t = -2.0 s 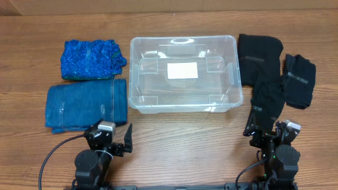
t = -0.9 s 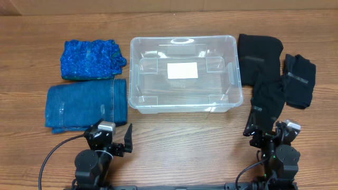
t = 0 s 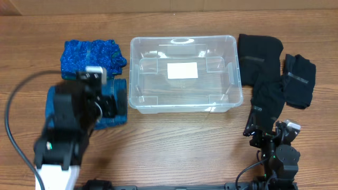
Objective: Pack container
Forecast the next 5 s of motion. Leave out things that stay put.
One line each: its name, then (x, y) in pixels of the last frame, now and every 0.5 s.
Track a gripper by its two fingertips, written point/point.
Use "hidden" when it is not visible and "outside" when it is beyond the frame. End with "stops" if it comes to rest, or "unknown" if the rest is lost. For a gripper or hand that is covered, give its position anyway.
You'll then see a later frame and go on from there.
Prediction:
folded blue jeans: (87, 105) (87, 105) (96, 84) (105, 63) (123, 50) (180, 72) (175, 75) stops
sparkly blue garment: (92, 60) (92, 60) hidden hidden hidden (92, 60) (92, 60) (92, 60) (97, 57) (114, 57) (175, 36)
left gripper: (94, 89)/(123, 91) (25, 94)/(43, 102) (46, 75)/(57, 84) (68, 56)/(71, 67) (98, 43)/(95, 55) (168, 55)/(161, 69) (112, 32)/(121, 49) (62, 55)/(72, 66) (70, 55)/(78, 66) (88, 51)/(95, 61) (159, 27)/(163, 38)

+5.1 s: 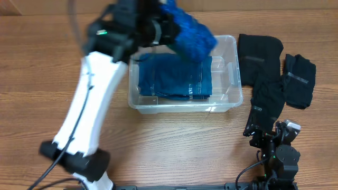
sparkly blue garment: (187, 32) (192, 59) (185, 66) (178, 73) stops
long black garment: (266, 107) (266, 107) (266, 107) (266, 107) (266, 107) (266, 107) (266, 107) (264, 104) (257, 92) (219, 70) (217, 84)
left gripper: (173, 22)/(176, 34) (193, 40)/(193, 52) (144, 43)/(148, 56) (94, 45)/(102, 61) stops
right gripper: (253, 115)/(278, 122) (253, 115)/(278, 122) (253, 115)/(278, 122) (253, 115)/(278, 122) (254, 104)/(276, 101) (256, 96)/(274, 83) (264, 106)/(272, 93) (269, 108)/(272, 101) (266, 96)/(269, 89) (229, 80)/(232, 72) (231, 71)/(232, 57)

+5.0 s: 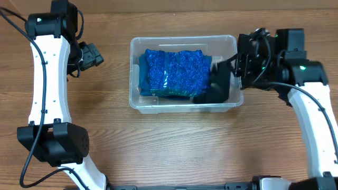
small black garment: (299, 81) (297, 79) (295, 76) (270, 55) (239, 44) (220, 68) (217, 73) stops
wide black garment: (259, 61) (259, 61) (259, 61) (259, 61) (259, 61) (259, 61) (261, 59) (267, 51) (234, 51) (183, 64) (193, 75)
right gripper: (231, 71)/(232, 57) (257, 77)/(259, 66) (283, 84)/(286, 75) (274, 71)/(275, 62) (252, 55)/(255, 44) (249, 57)/(255, 40) (277, 51)/(284, 37) (276, 51)/(281, 40) (240, 55)/(243, 46) (191, 62)/(193, 53) (201, 67)/(201, 54)

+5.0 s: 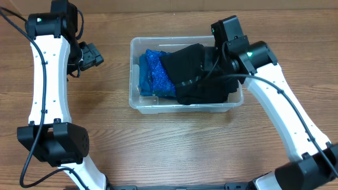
left gripper: (94, 45)/(102, 61) (94, 45)/(102, 61) (94, 45)/(102, 61) (94, 45)/(102, 61) (94, 45)/(102, 61) (94, 45)/(102, 61) (87, 55)/(102, 67) (67, 85)/(100, 84) (83, 116)/(111, 111) (86, 122)/(113, 115) (86, 122)/(113, 115)
right gripper: (204, 68)/(205, 54) (206, 78)/(206, 57) (253, 99)/(255, 68) (274, 119)/(291, 94) (263, 109)/(287, 122) (258, 109)/(281, 120) stops

